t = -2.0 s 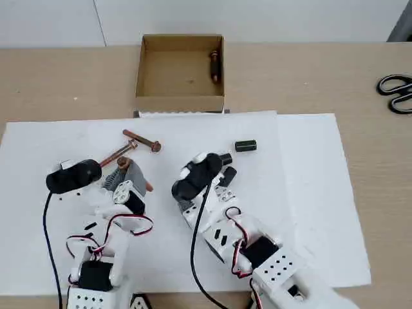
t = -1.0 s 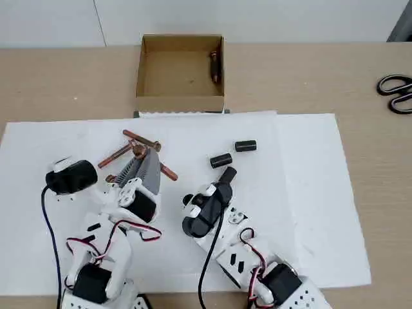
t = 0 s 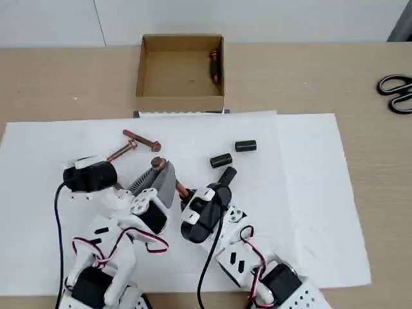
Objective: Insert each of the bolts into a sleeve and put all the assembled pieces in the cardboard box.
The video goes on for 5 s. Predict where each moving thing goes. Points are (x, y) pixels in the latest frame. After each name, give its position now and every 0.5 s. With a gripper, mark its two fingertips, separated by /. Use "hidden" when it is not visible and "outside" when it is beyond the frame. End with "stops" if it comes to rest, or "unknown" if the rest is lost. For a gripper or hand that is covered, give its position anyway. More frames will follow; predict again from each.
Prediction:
copper bolt: (173, 180) (189, 195) (192, 200) (194, 204) (212, 196) (234, 184) (239, 157) (235, 100) (215, 64) hidden hidden
black sleeve: (190, 200) (192, 200) (193, 202) (193, 203) (211, 194) (234, 183) (239, 159) (235, 106) (216, 68) hidden hidden
left gripper: (155, 168)/(168, 163) (174, 183)/(187, 181) (170, 181)/(188, 191) (166, 179)/(189, 200) (140, 173)/(156, 186) (109, 165)/(115, 165) (113, 167)/(120, 167) (113, 167)/(120, 167) (113, 167)/(120, 167) (113, 167)/(120, 167) (109, 167)/(116, 167)
right gripper: (186, 207)/(197, 197) (187, 207)/(198, 197) (187, 207)/(199, 198) (187, 208)/(199, 198) (204, 196)/(217, 189) (225, 182)/(240, 178) (230, 160)/(245, 156) (227, 106)/(243, 103) (209, 69)/(223, 65) (199, 72)/(214, 68) (200, 75)/(217, 70)

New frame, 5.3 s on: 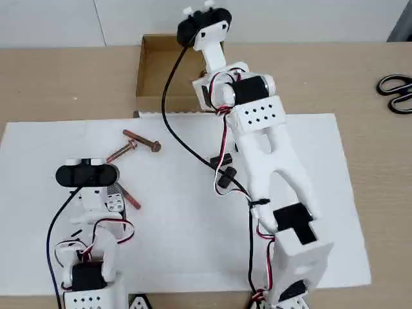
black sleeve: (227, 177) (227, 177) (227, 177) (227, 177) (227, 177) (227, 177) (225, 177) (223, 175) hidden hidden (284, 194)
left gripper: (107, 167)/(114, 167) (107, 167)/(114, 167) (107, 167)/(114, 167) (107, 167)/(114, 167) (107, 167)/(114, 167) (107, 167)/(114, 167) (107, 167)/(114, 167) (107, 167)/(114, 167) (107, 167)/(114, 167) (99, 169)/(107, 168) (86, 168)/(96, 164)
right gripper: (201, 76)/(218, 71) (209, 125)/(226, 120) (222, 145)/(241, 141) (218, 158)/(239, 155) (215, 169)/(236, 168) (213, 174)/(234, 176) (215, 175)/(231, 178) (215, 165)/(230, 169) (229, 157)/(245, 158) (261, 187)/(277, 188) (274, 196)/(291, 198)

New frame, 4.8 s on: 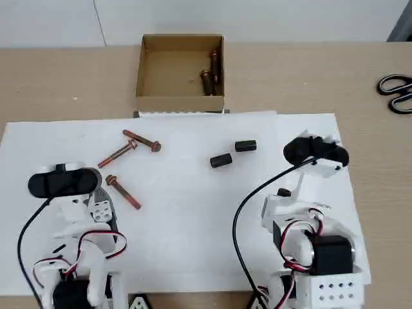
copper bolt: (123, 192) (123, 192) (123, 192) (123, 192) (124, 192) (121, 194) (118, 191) (113, 187) (108, 182) (124, 167) (152, 162)
black sleeve: (284, 195) (283, 193) (283, 192) (283, 192) (283, 192) (283, 192) (275, 192) (263, 192) (250, 192) hidden hidden
left gripper: (88, 171)/(96, 170) (82, 164)/(97, 155) (84, 167)/(104, 153) (96, 184)/(119, 168) (104, 195)/(126, 181) (106, 191)/(120, 183) (104, 186)/(115, 180) (99, 180)/(110, 174) (95, 174)/(106, 169) (108, 161)/(121, 155) (135, 155)/(149, 150)
right gripper: (275, 197)/(291, 199) (273, 194)/(290, 197) (272, 192)/(290, 196) (272, 192)/(290, 196) (272, 192)/(290, 196) (272, 192)/(290, 196) (265, 192)/(282, 195) (252, 192)/(270, 192) (240, 192)/(257, 190) (211, 194)/(226, 188) (191, 201)/(204, 193)

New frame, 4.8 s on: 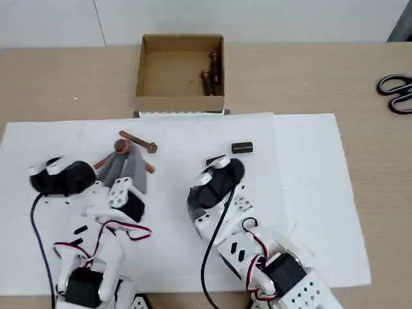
copper bolt: (136, 158) (170, 168) (182, 174) (183, 175) (182, 176) (182, 177) (181, 179) (181, 180) (183, 178) (185, 181) (188, 192)
left gripper: (118, 152)/(132, 145) (154, 160)/(169, 155) (167, 165)/(183, 162) (167, 165)/(183, 162) (167, 165)/(183, 162) (167, 165)/(183, 163) (166, 168)/(182, 166) (166, 168)/(182, 165) (168, 165)/(183, 162) (169, 167)/(184, 165) (173, 179)/(185, 180)
right gripper: (192, 196)/(206, 188) (191, 207)/(203, 197) (194, 206)/(206, 196) (193, 206)/(206, 196) (193, 206)/(205, 196) (192, 207)/(205, 197) (193, 204)/(206, 195) (194, 203)/(206, 193) (192, 204)/(204, 195) (191, 206)/(203, 197) (189, 207)/(201, 198)

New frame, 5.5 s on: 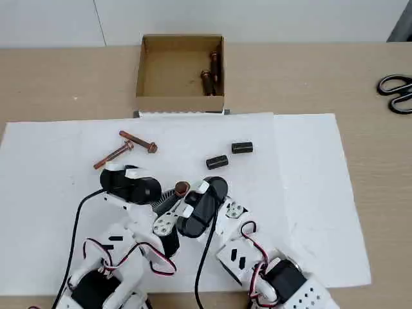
copper bolt: (191, 203) (201, 198) (211, 193) (228, 172) (238, 132) (199, 69) (184, 68) (180, 78) (168, 84) (153, 87) (153, 87)
black sleeve: (192, 203) hidden hidden hidden (238, 133) (202, 73) (185, 70) (180, 78) (169, 84) (154, 89) (154, 89)
left gripper: (176, 191)/(185, 195) (149, 179)/(158, 181) (122, 167)/(130, 167) (112, 165)/(120, 165) (114, 169)/(121, 169) stops
right gripper: (187, 209)/(200, 199) (196, 203)/(209, 194) (205, 197)/(218, 189) (219, 173)/(234, 168) (227, 131)/(244, 128) (196, 76)/(210, 68) (183, 76)/(199, 57) (183, 75)/(203, 52) (195, 84)/(215, 68) (210, 106)/(229, 95) (220, 136)/(232, 121)

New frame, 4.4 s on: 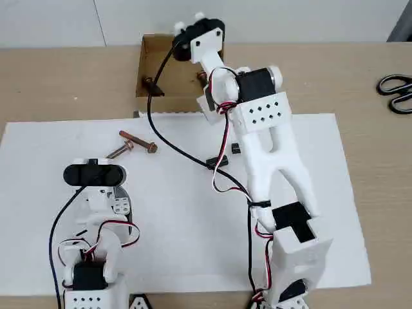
black sleeve: (242, 148) (242, 148) hidden (242, 148) (242, 148) (242, 148) hidden hidden hidden (243, 166) (243, 166)
left gripper: (114, 169)/(121, 169) (114, 169)/(121, 169) (114, 169)/(121, 169) (105, 169)/(112, 169) (92, 169)/(99, 168) (92, 169)/(99, 168) (92, 169)/(99, 168) (93, 170)/(100, 169) (94, 172)/(101, 171) (92, 164)/(101, 165) (86, 143)/(98, 145)
right gripper: (208, 100)/(229, 90) (218, 129)/(232, 116) (223, 156)/(228, 139) (221, 169)/(221, 150) (218, 174)/(216, 155) (216, 173)/(213, 157) (212, 160)/(213, 147) (225, 152)/(233, 143) (263, 179)/(276, 176) (288, 197)/(302, 198) (290, 201)/(305, 203)

